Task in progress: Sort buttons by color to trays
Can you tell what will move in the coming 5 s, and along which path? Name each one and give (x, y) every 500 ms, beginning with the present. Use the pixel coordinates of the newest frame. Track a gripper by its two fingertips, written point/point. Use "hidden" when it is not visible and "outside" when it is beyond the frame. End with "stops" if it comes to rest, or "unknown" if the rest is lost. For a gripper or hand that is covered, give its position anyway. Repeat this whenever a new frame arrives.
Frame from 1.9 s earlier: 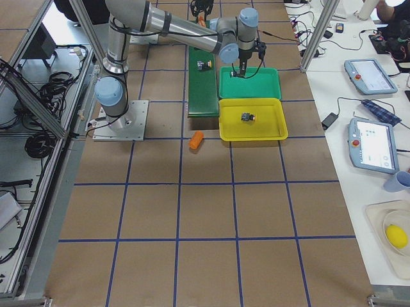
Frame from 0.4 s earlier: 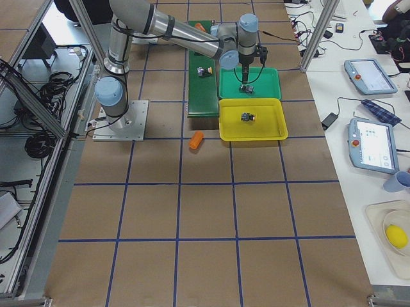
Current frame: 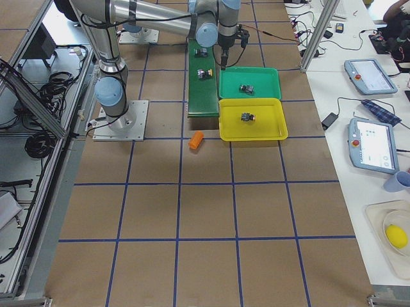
yellow push button with black body: (205, 74) (205, 76) (205, 78) (207, 80) (218, 80) (229, 79) (242, 91) (255, 105) (254, 114) (254, 124) (254, 126)
green push button with black body: (201, 52) hidden hidden hidden hidden (201, 63) (201, 65) (201, 67) (201, 69) (202, 71) (202, 73)
robot's right gripper: (225, 58)/(223, 70) (212, 65)/(210, 77) (209, 69)/(207, 82) (204, 75)/(202, 86) (205, 80)/(204, 84) (225, 80)/(223, 84) (250, 89)/(249, 94) (254, 108)/(254, 113) (254, 104)/(253, 117) (241, 77)/(240, 92) (214, 57)/(214, 71)

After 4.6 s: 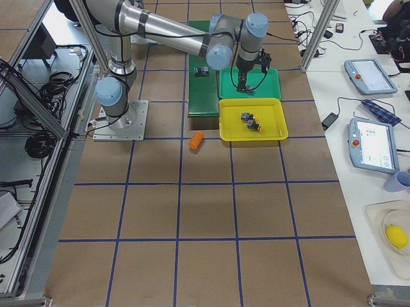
green push button with black body: (202, 72) (202, 74) (202, 76) (202, 78) (202, 80) (203, 82) (214, 79) (234, 71) (241, 79) (243, 91) (243, 91)
robot's right gripper: (235, 70)/(234, 85) (210, 58)/(210, 72) (205, 65)/(204, 78) (204, 69)/(204, 82) (204, 76)/(204, 87) (203, 80)/(203, 86) (213, 75)/(213, 80) (239, 67)/(240, 73) (247, 75)/(247, 81) (247, 77)/(246, 88) (246, 65)/(245, 78)

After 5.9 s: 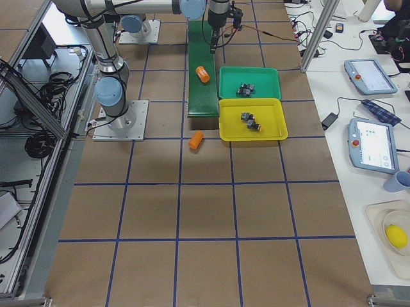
orange cylinder: (202, 74) (202, 76) (202, 78) (203, 80) (203, 83) (203, 86) (203, 88) (204, 90) (204, 93) (204, 96) (204, 98)
robot's right gripper: (215, 40)/(213, 53) (209, 45)/(208, 58) stops

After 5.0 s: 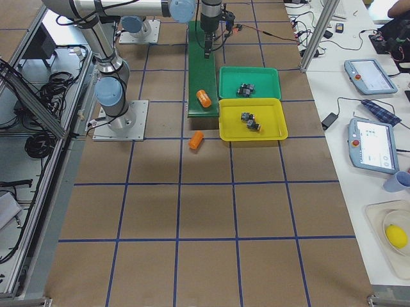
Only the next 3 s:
orange cylinder: (204, 98) (204, 101) (204, 104) (204, 106) (205, 111) (208, 125) (211, 138)

